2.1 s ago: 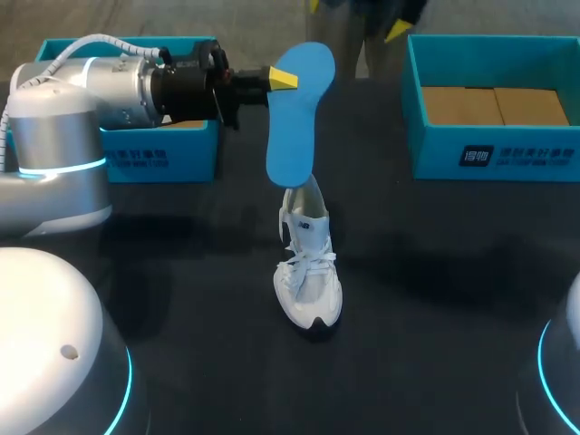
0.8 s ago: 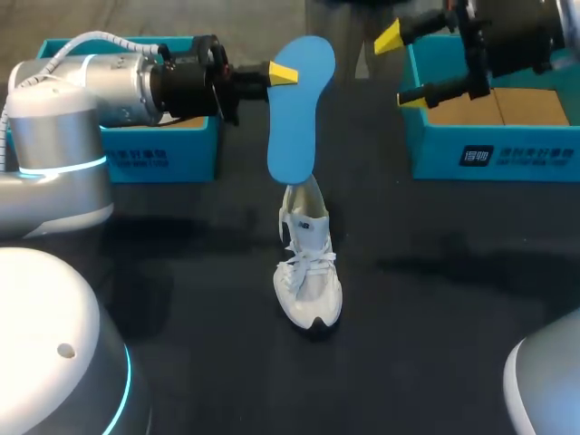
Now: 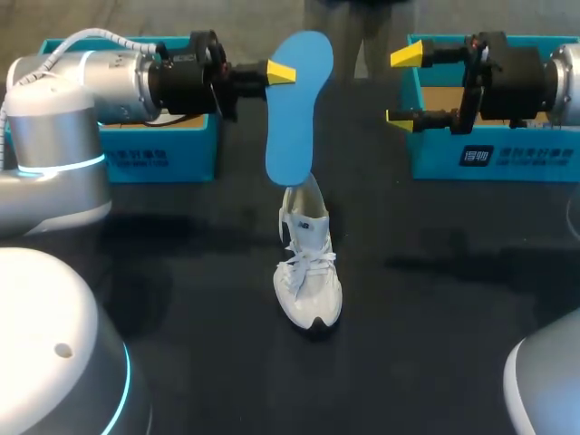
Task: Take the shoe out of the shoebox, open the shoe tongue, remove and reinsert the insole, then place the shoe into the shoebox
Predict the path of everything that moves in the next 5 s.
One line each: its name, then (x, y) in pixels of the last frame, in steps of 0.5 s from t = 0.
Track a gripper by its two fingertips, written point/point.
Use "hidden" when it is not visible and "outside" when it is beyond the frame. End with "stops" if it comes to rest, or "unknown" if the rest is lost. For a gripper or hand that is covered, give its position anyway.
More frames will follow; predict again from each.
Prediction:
black and blue insole: (295, 104) (296, 96) (297, 80) (300, 74) (302, 69) (302, 75) (301, 87) (303, 87) (306, 87) (312, 85) (316, 84)
robot's left gripper: (295, 79)/(294, 76) (295, 79)/(294, 78) (294, 73)/(294, 74) (297, 77)/(297, 79) (298, 75)/(298, 78) (296, 77)/(296, 80) (297, 83)/(297, 87) (299, 84)/(299, 87) (301, 85)/(301, 87) (307, 84)/(307, 86) (313, 82)/(313, 85)
robot's right gripper: (390, 64)/(387, 113) (391, 64)/(388, 113) (391, 64)/(387, 113) (391, 63)/(388, 112) (391, 63)/(388, 112) (391, 63)/(388, 112) (390, 63)/(387, 112) (390, 63)/(387, 112) (366, 56)/(368, 107) (346, 65)/(350, 99) (330, 79)/(334, 104)

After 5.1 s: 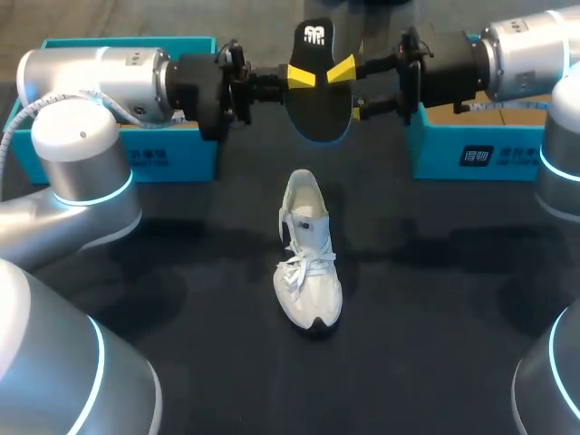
black and blue insole: (317, 83) (321, 84) (321, 87) (332, 84) (345, 80) (356, 82) (362, 82) (360, 84) (359, 85) (349, 76) (345, 71)
robot's left gripper: (314, 83)/(314, 85) (316, 83)/(316, 86) (315, 79)/(315, 85) (289, 63)/(290, 101) (248, 64)/(245, 105) (239, 79)/(227, 112) (242, 105)/(228, 134) (243, 127)/(226, 154) (247, 134)/(228, 159) stops
robot's right gripper: (328, 79)/(332, 104) (319, 89)/(321, 101) (319, 93)/(319, 95) (330, 88)/(330, 90) (344, 84)/(345, 87) (354, 88)/(355, 90) (360, 87)/(361, 90) (359, 88)/(359, 91) (358, 90)/(358, 92) (348, 85)/(348, 87) (343, 81)/(344, 83)

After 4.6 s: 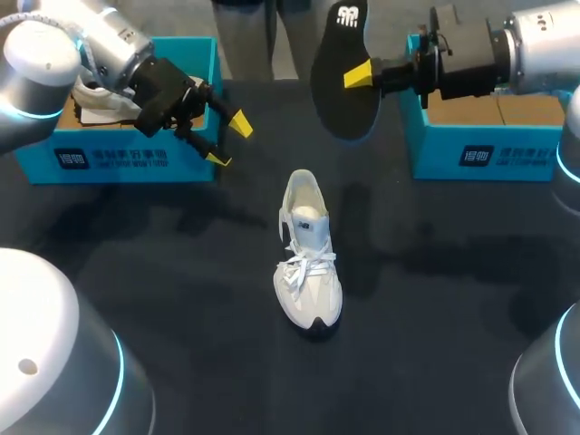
black and blue insole: (346, 73) (344, 71) (357, 63) (368, 68) (365, 68) (356, 68) (344, 76) (332, 90) (325, 100) (318, 110) (315, 119)
robot's left gripper: (247, 134)/(228, 160) (248, 135)/(228, 160) (247, 135)/(228, 160) (247, 135)/(228, 160) (247, 135)/(228, 160) (247, 135)/(228, 162) (250, 132)/(231, 157) (260, 127)/(240, 152) stops
robot's right gripper: (345, 83)/(345, 85) (343, 81)/(344, 83) (355, 77)/(355, 78) (367, 88)/(367, 89) (364, 87)/(364, 88) (355, 87)/(355, 87) (344, 98)/(345, 98) (330, 120)/(330, 120) (316, 139)/(317, 138) (315, 140)/(316, 140) (314, 147)/(314, 146)

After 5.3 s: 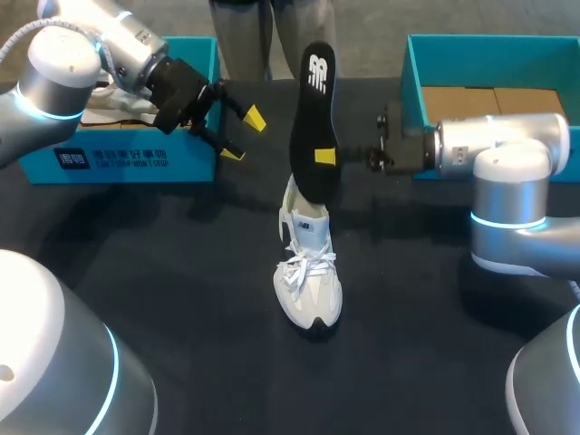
black and blue insole: (315, 126) (315, 132) (311, 125) (308, 123) (302, 125) (300, 133) (302, 143) (303, 150) (303, 158) (304, 167) (304, 173)
robot's right gripper: (315, 156)/(316, 155) (316, 161)/(316, 161) (312, 153)/(312, 152) (309, 151)/(310, 150) (303, 153)/(303, 152) (299, 161)/(300, 160) (301, 172)/(301, 171) (302, 175)/(302, 175) (304, 183)/(304, 183) (305, 193)/(305, 192) (304, 201)/(305, 201)

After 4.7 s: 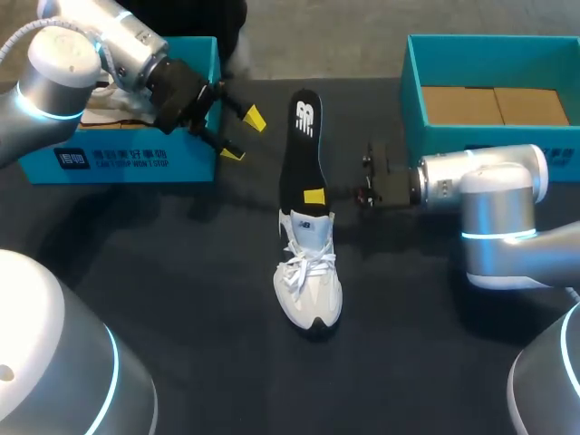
black and blue insole: (304, 170) (304, 175) (304, 175) (304, 179) (304, 192) (304, 192) (304, 198) (305, 208) (305, 216) (305, 224) (304, 229)
robot's right gripper: (305, 197)/(305, 196) (304, 201)/(305, 199) (305, 188)/(306, 185) (306, 191)/(306, 190) (305, 207)/(306, 207) (302, 192)/(303, 189) (299, 192)/(299, 192) (299, 212)/(299, 211) (294, 192)/(296, 188) (292, 197)/(292, 197) (291, 207)/(291, 207)

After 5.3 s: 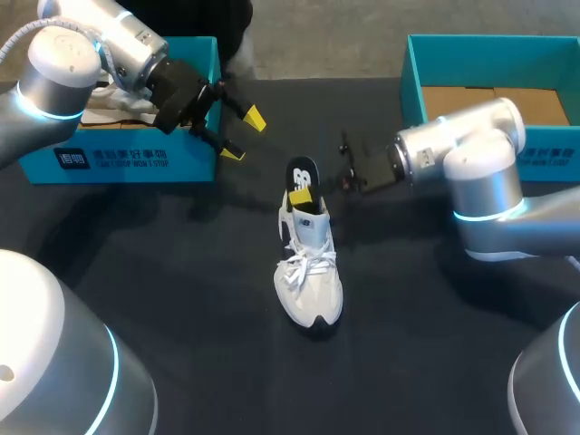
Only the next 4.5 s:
black and blue insole: (307, 228) (308, 232) (308, 235) (308, 239) (309, 241) (306, 242) (304, 244) (306, 246) (311, 244) (312, 244)
robot's right gripper: (290, 200)/(291, 196) (293, 198)/(293, 198) (289, 212)/(290, 212) (290, 203)/(291, 201) (299, 203)/(301, 200) (303, 202)/(304, 200) (298, 204)/(298, 203) (298, 213)/(299, 213) (293, 205)/(298, 200) (296, 199)/(303, 192)

